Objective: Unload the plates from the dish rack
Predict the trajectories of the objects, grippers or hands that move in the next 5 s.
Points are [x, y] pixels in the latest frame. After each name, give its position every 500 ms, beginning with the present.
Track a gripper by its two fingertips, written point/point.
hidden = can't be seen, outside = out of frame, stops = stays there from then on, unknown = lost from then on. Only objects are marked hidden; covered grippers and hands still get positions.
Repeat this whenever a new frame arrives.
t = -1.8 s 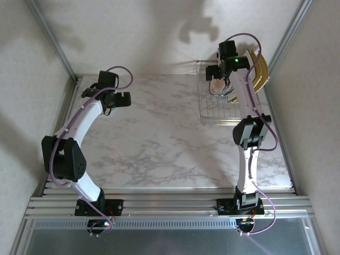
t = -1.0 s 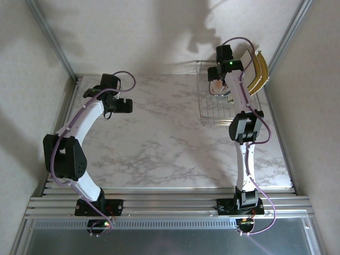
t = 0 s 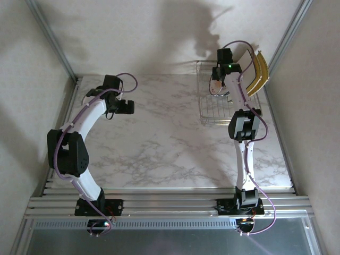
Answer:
orange sunburst plate: [220, 79] [219, 79] [218, 78] [220, 77] [223, 75] [215, 79] [200, 86] [190, 88] [184, 88] [175, 89] [165, 89]
robot's left gripper: [111, 109]/[130, 110] [112, 109]/[131, 110] [113, 109]/[132, 110] [113, 109]/[132, 110] [114, 108]/[132, 109] [113, 108]/[132, 109] [113, 108]/[132, 109] [113, 109]/[132, 110] [129, 103]/[144, 101] [147, 95]/[153, 94] [150, 97]/[153, 95]
robot's right gripper: [218, 75]/[226, 75] [220, 75]/[222, 75] [222, 76]/[223, 76] [224, 75]/[225, 75] [231, 70]/[232, 70] [229, 74]/[230, 74] [211, 85]/[212, 85] [202, 89]/[202, 89] [199, 86]/[200, 86] [189, 89]/[190, 89] [177, 89]/[177, 89]

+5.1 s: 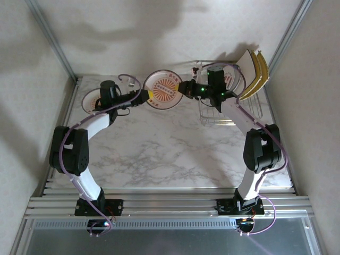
orange sunburst plate: [163, 89] [162, 90] [160, 89] [131, 85] [106, 92] [97, 97] [97, 101] [98, 103] stops
robot's left gripper: [150, 96]/[153, 95] [151, 94]/[151, 94] [151, 93]/[151, 93] [124, 93]/[124, 92] [97, 104]/[98, 103] [93, 111]/[93, 110] [93, 111]/[93, 110] [93, 111]/[94, 111] [92, 111]/[94, 105] [91, 114]/[95, 107] [92, 111]/[97, 104]
robot's right gripper: [175, 89]/[176, 89] [174, 89]/[174, 89] [169, 86]/[179, 91] [191, 87]/[209, 88] [218, 93]/[238, 94] [218, 97]/[238, 97] stops

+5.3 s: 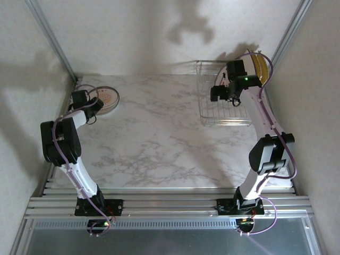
plate with red characters: [226, 80] [226, 80] [226, 80] [226, 80] [226, 80] [226, 80] [225, 79] [223, 78] [223, 78] [228, 73] [228, 68]
robot's left gripper: [94, 109]/[100, 103] [92, 113]/[99, 107] [87, 114]/[103, 105] [102, 98]/[121, 94] [106, 103]/[125, 101] [106, 103]/[125, 101] [107, 102]/[126, 100] [107, 101]/[126, 99] [107, 101]/[126, 99] [105, 103]/[125, 101] [105, 104]/[125, 102]
robot's right gripper: [216, 97]/[236, 97] [216, 97]/[236, 97] [217, 92]/[237, 92] [218, 78]/[235, 77] [223, 77]/[239, 77] [221, 78]/[235, 78] [223, 77]/[234, 77] [227, 78]/[230, 78] [228, 77]/[229, 77] [233, 73]/[234, 73] [236, 65]/[237, 65]

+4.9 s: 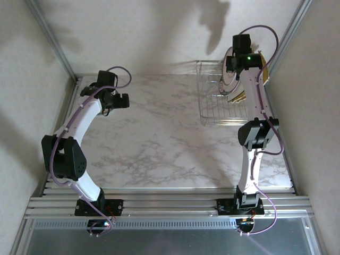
plate with red characters: [230, 66] [219, 75] [199, 86] [187, 89] [176, 89] [169, 88] [168, 89] [156, 88] [120, 88] [97, 91] [98, 98]
robot's left gripper: [105, 104]/[125, 102] [105, 104]/[125, 102] [108, 101]/[127, 100] [122, 96]/[139, 93] [147, 93]/[155, 89] [153, 90]/[156, 88] [155, 90]/[155, 90] [153, 90]/[153, 90] [110, 95]/[110, 95] [90, 100]/[91, 99] [92, 106]/[92, 106]
robot's right gripper: [237, 65]/[238, 65] [227, 75]/[229, 75] [204, 91]/[205, 92] [199, 92]/[200, 92] [186, 91]/[186, 91] [180, 91]/[180, 91] [178, 90]/[178, 91] [175, 86]/[186, 92] [207, 87]/[226, 88] [218, 96]/[238, 95] [219, 96]/[239, 95]

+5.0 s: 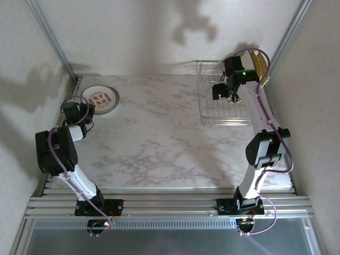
robot's left gripper: [92, 106]/[92, 106] [92, 105]/[92, 105] [91, 103]/[91, 102] [92, 106]/[92, 105] [92, 106]/[95, 100] [91, 109]/[99, 103] [85, 109]/[99, 100] [99, 95]/[117, 90] [106, 99]/[124, 97] [106, 100]/[125, 98] [107, 102]/[126, 100]
robot's right gripper: [219, 96]/[239, 95] [219, 96]/[239, 95] [219, 96]/[239, 95] [219, 97]/[239, 96] [219, 97]/[239, 96] [219, 97]/[239, 96] [219, 94]/[239, 93] [216, 80]/[236, 79] [228, 79]/[246, 79] [227, 78]/[245, 77] [226, 78]/[242, 77]

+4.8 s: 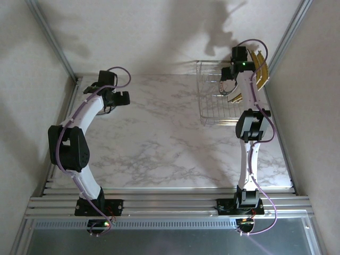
green-rimmed plate: [231, 80] [231, 80] [229, 79] [227, 78] [228, 76] [223, 74] [219, 72] [198, 86] [186, 90] [178, 88] [168, 88]
robot's left gripper: [107, 102]/[125, 100] [107, 102]/[126, 100] [107, 102]/[125, 100] [107, 102]/[125, 100] [107, 102]/[125, 100] [107, 102]/[126, 100] [108, 102]/[126, 101] [110, 101]/[128, 99] [120, 99]/[136, 96] [149, 89]/[155, 84] [157, 89]/[158, 86]
robot's right gripper: [227, 76]/[244, 76] [227, 78]/[240, 78] [229, 77]/[236, 77] [230, 77]/[232, 77] [232, 75]/[233, 75] [238, 61]/[240, 61] [226, 70]/[227, 70] [203, 88]/[204, 88] [197, 91]/[198, 91] [186, 91]/[186, 91] [177, 88]/[177, 89]

